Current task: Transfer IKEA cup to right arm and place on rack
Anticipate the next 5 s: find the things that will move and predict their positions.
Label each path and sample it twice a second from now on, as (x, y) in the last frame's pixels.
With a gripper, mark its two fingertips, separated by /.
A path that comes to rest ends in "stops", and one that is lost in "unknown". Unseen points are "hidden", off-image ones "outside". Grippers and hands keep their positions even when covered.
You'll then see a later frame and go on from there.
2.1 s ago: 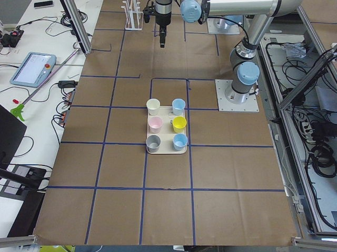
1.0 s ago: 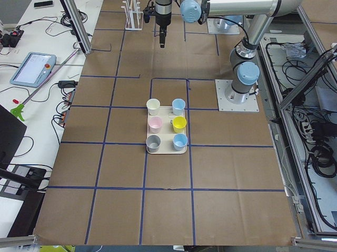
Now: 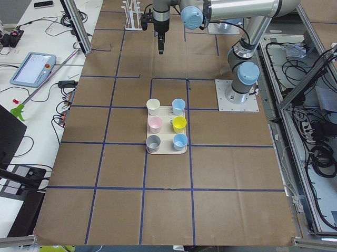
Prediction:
cream cup: (153, 107) (153, 107) (153, 107) (153, 107) (153, 107) (153, 107) (153, 107) (152, 107) (151, 107) (149, 88) (146, 64)
robot's left gripper: (161, 54)/(162, 43) (159, 72)/(159, 60) (154, 85)/(154, 72) (150, 94)/(151, 81) (152, 101)/(152, 89) (156, 106)/(156, 94) (156, 107)/(156, 95) (155, 106)/(156, 98) (153, 102)/(153, 101) (149, 91)/(149, 91) (145, 63)/(145, 62)
robot's right gripper: outside outside outside outside outside (147, 2)/outside outside/(146, 2) outside/(150, 5) outside/(151, 5) outside/(151, 1) outside/(151, 1)

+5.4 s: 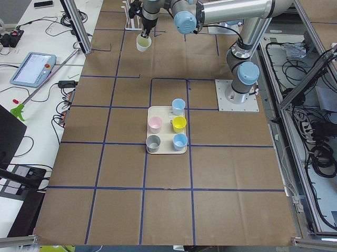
cream cup: (143, 43) (141, 29) (144, 22) (149, 23) stops
robot's left gripper: (147, 38)/(147, 38) (146, 20)/(146, 19) (151, 20)/(151, 20) (155, 22)/(156, 22) stops
robot's right gripper: outside/(152, 3) outside/(156, 6) outside/(156, 4) outside/(157, 7) outside/(159, 12) (153, 5)/(160, 17) (153, 12)/(160, 22) (147, 15)/(155, 25) (143, 17)/(151, 27) stops

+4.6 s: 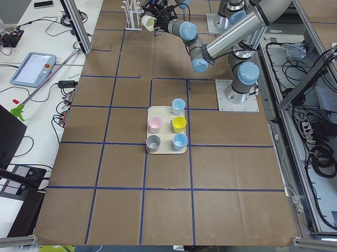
cream cup: (149, 23) (149, 23) (149, 23) (149, 23) (149, 23) (145, 19) (139, 12) (134, 5) hidden hidden hidden
robot's left gripper: (155, 22)/(156, 21) (156, 21)/(156, 21) (156, 21)/(156, 21) (155, 21)/(156, 20) (152, 21)/(158, 18) (149, 24)/(161, 18) (142, 35)/(152, 27) (134, 50)/(141, 40) (147, 49)/(148, 37) (158, 48)/(157, 37) (166, 55)/(165, 44)
robot's right gripper: (142, 19)/(150, 28) (143, 19)/(151, 28) (143, 20)/(151, 29) (144, 22)/(150, 28) (144, 22)/(150, 28) (142, 20)/(148, 27) (133, 9)/(138, 15) outside/(131, 2) outside outside outside

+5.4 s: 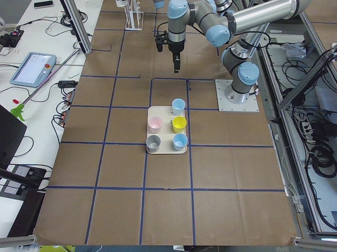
cream cup: (121, 1) (122, 6) (124, 10) stops
light blue cup: (179, 107) (179, 107) (179, 107) (179, 107) (179, 107) (178, 107) (178, 108) (172, 105) (160, 89) (147, 66) (133, 44)
robot's left gripper: (177, 73)/(175, 61) (182, 87)/(180, 74) (182, 96)/(181, 85) (180, 102)/(180, 91) (179, 105)/(179, 94) (178, 106)/(179, 96) (179, 104)/(179, 102) (172, 100)/(172, 100) (157, 79)/(158, 79) (140, 51)/(140, 51) (130, 22)/(130, 22)
robot's right gripper: outside (119, 3)/outside (120, 5)/outside outside outside outside outside outside outside/(157, 2) stops

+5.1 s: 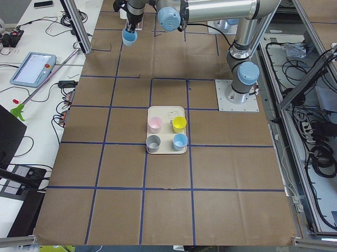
light blue cup: (129, 37) (131, 29) (134, 20) (138, 14) (145, 14) (146, 14) (146, 14) (146, 14) (146, 14) (146, 13) (144, 11)
robot's left gripper: (129, 17)/(129, 17) (133, 6)/(133, 6) (141, 12)/(141, 12) (149, 12)/(149, 12) (151, 11)/(152, 11) stops
robot's right gripper: outside/(157, 2) outside/(157, 3) outside/(158, 5) outside/(158, 10) (149, 2)/(157, 15) (144, 5)/(152, 17) (140, 5)/(148, 17) (139, 8)/(147, 20) stops

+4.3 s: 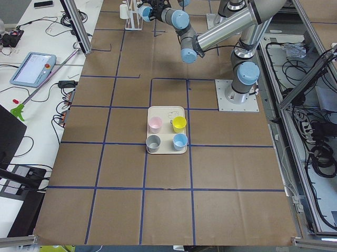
light blue cup: (146, 14) (145, 13) (142, 10) (139, 6) (136, 3) (134, 1) hidden hidden hidden hidden hidden
robot's left gripper: (152, 11)/(152, 11) (151, 11)/(151, 10) (147, 12)/(153, 9) (143, 18)/(154, 9) (138, 24)/(148, 14) (135, 42)/(140, 29) (148, 49)/(148, 37) (160, 47)/(158, 36) (160, 47)/(159, 37) (160, 46)/(159, 36) (160, 44)/(160, 34)
robot's right gripper: (139, 9)/(147, 20) (139, 10)/(145, 19) (139, 10)/(145, 19) (136, 7)/(142, 16) outside/(135, 6) outside outside outside outside outside outside

